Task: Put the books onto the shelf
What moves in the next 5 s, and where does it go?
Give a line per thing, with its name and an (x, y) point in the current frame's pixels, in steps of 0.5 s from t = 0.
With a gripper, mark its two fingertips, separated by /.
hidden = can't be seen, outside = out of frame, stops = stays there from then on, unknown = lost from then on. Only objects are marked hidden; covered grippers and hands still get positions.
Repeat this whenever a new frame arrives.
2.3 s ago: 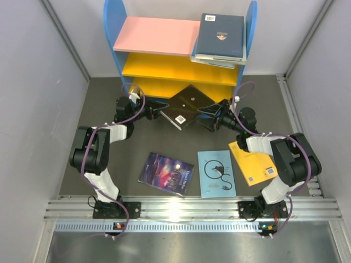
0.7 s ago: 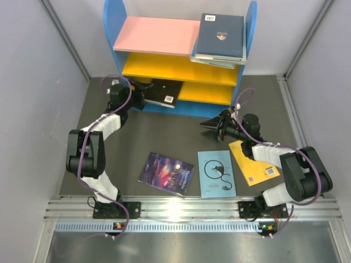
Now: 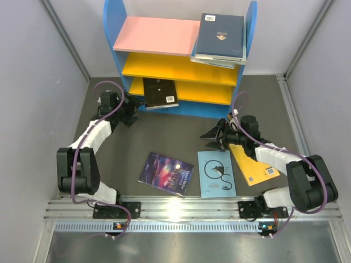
black book: (160, 91) (160, 91) (160, 91) (160, 88) (160, 85) stops
robot's left gripper: (138, 117)/(145, 103) (148, 100)/(149, 99) (164, 114)/(164, 114) (163, 108)/(163, 108) (158, 106)/(159, 106) (133, 112)/(148, 101) (135, 172)/(151, 161) (134, 194)/(151, 184) (141, 198)/(158, 188) (145, 191)/(161, 181) (139, 150)/(153, 139)
robot's right gripper: (201, 137)/(206, 144) (201, 138)/(206, 145) (201, 140)/(206, 147) (201, 142)/(206, 149) (200, 141)/(205, 148) (188, 123)/(197, 130) (176, 150)/(187, 152) (170, 161)/(181, 162) (167, 167)/(175, 167) (171, 179)/(173, 179) (172, 173)/(173, 173)

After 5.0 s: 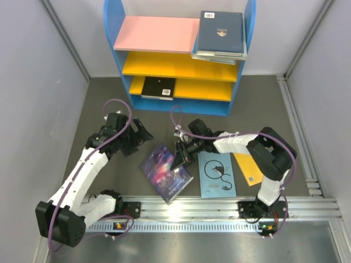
purple book: (167, 173) (163, 140) (159, 114) (157, 98) (156, 96) (154, 94) (154, 92) (156, 96) (151, 89) (160, 80) (157, 83)
robot's left gripper: (138, 149)/(152, 138) (139, 139)/(152, 127) (143, 131)/(155, 119) (142, 119)/(149, 110) (134, 113)/(137, 106) (137, 108)/(138, 102) (138, 102)/(138, 99) (138, 97)/(138, 95) (132, 92)/(131, 89) (143, 86)/(143, 83) (144, 85)/(143, 78)
robot's right gripper: (171, 169)/(173, 170) (170, 117)/(170, 118) (163, 104)/(163, 106) (163, 101)/(163, 103) (161, 103)/(161, 104) (159, 98)/(159, 100) (159, 92)/(160, 98) (161, 92)/(161, 103) (169, 106)/(169, 116) (180, 112)/(178, 122) (189, 117)/(187, 127)

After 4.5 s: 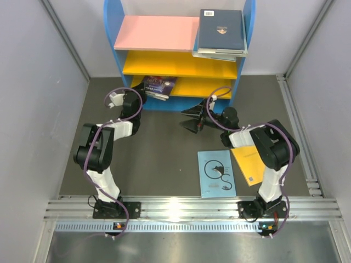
purple book: (161, 80) (157, 83) (154, 85) (154, 85) (158, 83) stops
light blue book: (217, 174) (217, 174) (217, 174) (217, 174) (217, 174) (217, 174) (216, 174) (209, 172) (199, 168) (191, 157) (189, 136)
robot's left gripper: (144, 85)/(143, 83) (144, 85)/(143, 78) (129, 95)/(128, 79) (132, 98)/(133, 88) (142, 95)/(143, 88) (138, 105)/(143, 90) (175, 159)/(188, 153) (197, 167)/(209, 163) (199, 169)/(205, 166) (191, 159)/(197, 156) (188, 135)/(192, 130)
robot's right gripper: (181, 112)/(180, 122) (189, 117)/(187, 128) (202, 123)/(202, 134) (211, 132)/(215, 141) (216, 133)/(220, 143) (222, 142)/(233, 151) (220, 166)/(237, 172) (208, 177)/(219, 186) (204, 174)/(209, 178) (207, 149)/(217, 155) (204, 146)/(210, 154)

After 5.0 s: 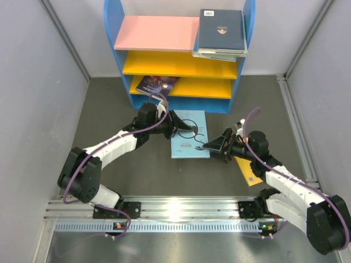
light blue book: (189, 134) (191, 129) (211, 119) (209, 102) (210, 84) (219, 67) stops
yellow book: (254, 160) (254, 160) (254, 160) (254, 160) (254, 160) (254, 160) (254, 160) (254, 160) (245, 160) (235, 159) (231, 157)
robot's left gripper: (189, 134)/(193, 129) (191, 130)/(193, 124) (180, 143)/(187, 132) (168, 152)/(176, 141) (168, 154)/(176, 143) (168, 153)/(176, 142) (168, 153)/(176, 142) (183, 154)/(195, 146) (208, 162)/(222, 156) (211, 164)/(224, 157) (211, 164)/(224, 158)
robot's right gripper: (203, 145)/(209, 153) (199, 144)/(200, 144) (216, 134)/(216, 134) (215, 121)/(215, 121) (216, 101)/(216, 101) (228, 68)/(228, 79) (233, 85)/(234, 97) (253, 116)/(262, 131) (263, 143)/(273, 159) (234, 156)/(247, 169) (237, 156)/(249, 170)

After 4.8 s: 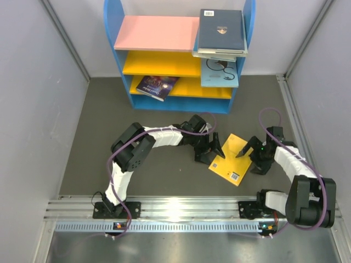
yellow book: (234, 159) (223, 151) (218, 143) (211, 141) (203, 144) (198, 152) (193, 143) (192, 136) (187, 130) (183, 128) (182, 117)
robot's left gripper: (211, 164)/(224, 158) (211, 168)/(224, 161) (210, 164)/(222, 157) (204, 161)/(216, 154) (196, 164)/(208, 157) (183, 166)/(196, 158) (173, 142)/(183, 133) (180, 129)/(181, 128) (175, 121)/(176, 119) (171, 120)/(171, 119) (161, 121)/(168, 113)
robot's right gripper: (237, 157)/(251, 171) (234, 142)/(238, 150) (228, 132)/(230, 135) (217, 131)/(219, 133) (204, 146)/(206, 147) (200, 163)/(201, 163) (195, 150)/(196, 151) (194, 143)/(193, 144) (196, 135)/(190, 144) (195, 143)/(194, 145) (196, 131)/(196, 131)

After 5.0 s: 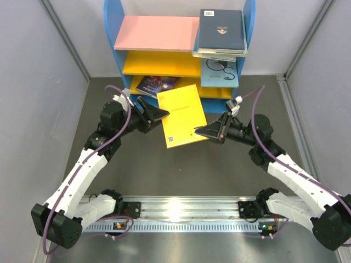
yellow book: (182, 116) (204, 94) (218, 70) (220, 69) (220, 72) (220, 71) (220, 63) stops
robot's left gripper: (161, 121)/(168, 113) (157, 125)/(166, 116) (156, 126)/(166, 116) (156, 126)/(166, 116) (156, 126)/(166, 117) (156, 126)/(166, 117) (156, 126)/(166, 117) (155, 128)/(165, 119) (156, 128)/(165, 119) (150, 120)/(163, 110) (110, 127)/(127, 119)
robot's right gripper: (196, 130)/(196, 131) (213, 110)/(213, 110) (224, 85)/(224, 86) (232, 65)/(232, 76) (237, 80)/(237, 92) (236, 88)/(236, 88) (235, 74)/(236, 77) (242, 71)/(247, 88) (239, 91)/(239, 91) (219, 95)/(227, 102) (217, 109)/(228, 115)

